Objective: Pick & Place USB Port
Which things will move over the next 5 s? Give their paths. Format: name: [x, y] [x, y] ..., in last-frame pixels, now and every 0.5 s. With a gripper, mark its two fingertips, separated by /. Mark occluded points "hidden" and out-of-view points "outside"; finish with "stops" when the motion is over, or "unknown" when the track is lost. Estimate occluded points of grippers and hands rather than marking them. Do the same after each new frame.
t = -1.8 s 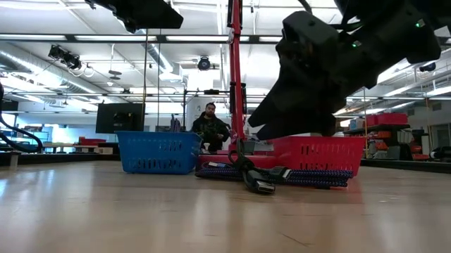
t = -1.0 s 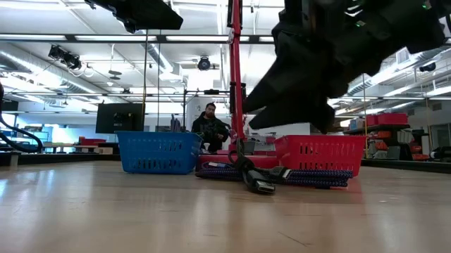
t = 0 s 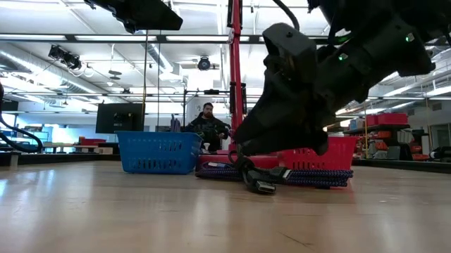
black USB cable: [254, 171] [268, 175] [268, 109] [285, 72] [317, 104] [319, 121] [307, 136] [306, 139] stops
purple braided cable: [275, 176] [241, 174] [226, 175] [218, 176] stops
robot's left gripper: [180, 27]/[182, 23] [180, 27]/[182, 24] [180, 28]/[181, 24] [179, 29]/[181, 25] [179, 29]/[181, 25] [179, 29]/[181, 25] [179, 29]/[181, 25] [179, 30]/[181, 26] [183, 52]/[183, 46] [184, 114]/[186, 105] [210, 136]/[215, 130]
robot's right gripper: [235, 140]/[245, 152] [219, 163]/[221, 165] [196, 105]/[197, 106] [268, 55]/[268, 55] [297, 94]/[297, 94] [297, 110]/[297, 110] [292, 110]/[297, 113] [283, 101]/[291, 105] [251, 27]/[254, 37] [258, 11]/[259, 20] outside/[264, 10]

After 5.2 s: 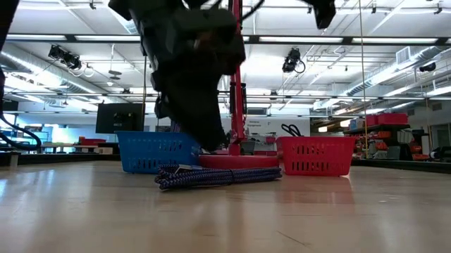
purple braided cable: [218, 176] [218, 176] [218, 176] [218, 178] [218, 179] [219, 167] [227, 143] [188, 84] [150, 25] [145, 64] [143, 100]
robot's left gripper: [212, 152]/[219, 148] [217, 163]/[225, 159] [223, 160]/[233, 155] [226, 180]/[237, 176] [226, 180]/[236, 176] [229, 178]/[229, 178] [236, 138]/[236, 138] [208, 76]/[208, 76] [155, 21]/[155, 21] [137, 76]/[137, 76] [142, 93]/[142, 93]

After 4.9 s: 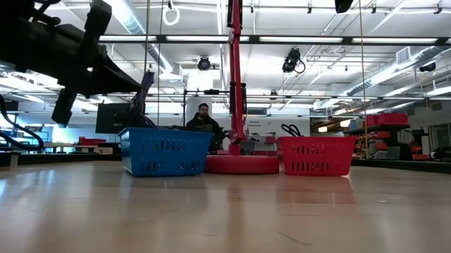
purple braided cable: [142, 96] [150, 115] [157, 130] [162, 138] [164, 139] [164, 142] stops
robot's left gripper: [140, 87]/[140, 87] [147, 109]/[147, 109] [152, 125]/[154, 122] [152, 132]/[160, 121] [154, 134]/[163, 123] [158, 116]/[166, 106] [155, 112]/[162, 97] [154, 123]/[162, 105] [144, 154]/[155, 140] [133, 164]/[146, 153] [136, 161]/[148, 151]

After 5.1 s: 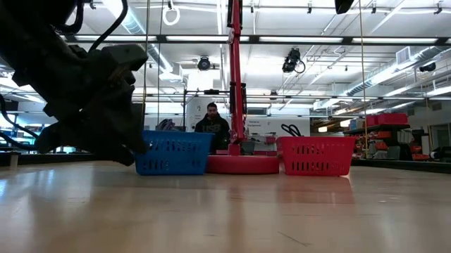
green braided cable: hidden hidden hidden hidden hidden hidden hidden hidden [430, 126] [378, 169] [356, 186]
robot's left gripper: [132, 164]/[144, 154] [98, 177]/[111, 171] [49, 125]/[47, 111] [70, 76]/[64, 58] [73, 73]/[68, 53] [74, 72]/[68, 52] [74, 71]/[69, 52] [77, 69]/[72, 49] [86, 65]/[83, 46] [138, 17]/outside [145, 15]/outside
robot's right gripper: outside outside [321, 21]/[316, 33] outside outside outside outside outside [421, 58]/[421, 58] outside [375, 67]/[364, 79]

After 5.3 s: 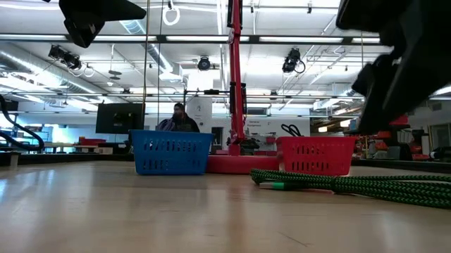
green braided cable: [356, 186] [356, 186] [347, 184] [311, 97] hidden hidden hidden hidden hidden hidden [160, 119]
robot's left gripper: [144, 14]/outside [143, 13]/outside [143, 13]/outside [146, 13]/outside outside outside outside outside [211, 27]/[211, 26] [193, 82]/[194, 82] [180, 111]/[181, 110]
robot's right gripper: [385, 113]/[363, 131] [364, 152]/[350, 160] [367, 203]/[359, 201] [329, 112]/[328, 113] outside outside outside outside outside outside outside

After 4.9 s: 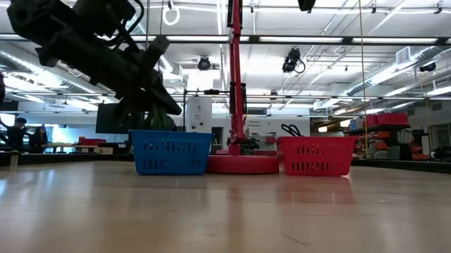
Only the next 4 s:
green braided cable: [159, 119] [163, 118] [167, 117] [171, 116] [180, 129] [185, 136] stops
robot's left gripper: [180, 111]/[180, 111] [183, 122]/[183, 121] [182, 129]/[188, 121] [185, 103]/[192, 90] [178, 110]/[186, 99] [182, 87]/[188, 77] [150, 93]/[156, 92] [147, 136]/[150, 134] [145, 160]/[146, 161]
robot's right gripper: outside outside outside outside outside outside outside outside/[246, 1] [247, 1]/[247, 8]

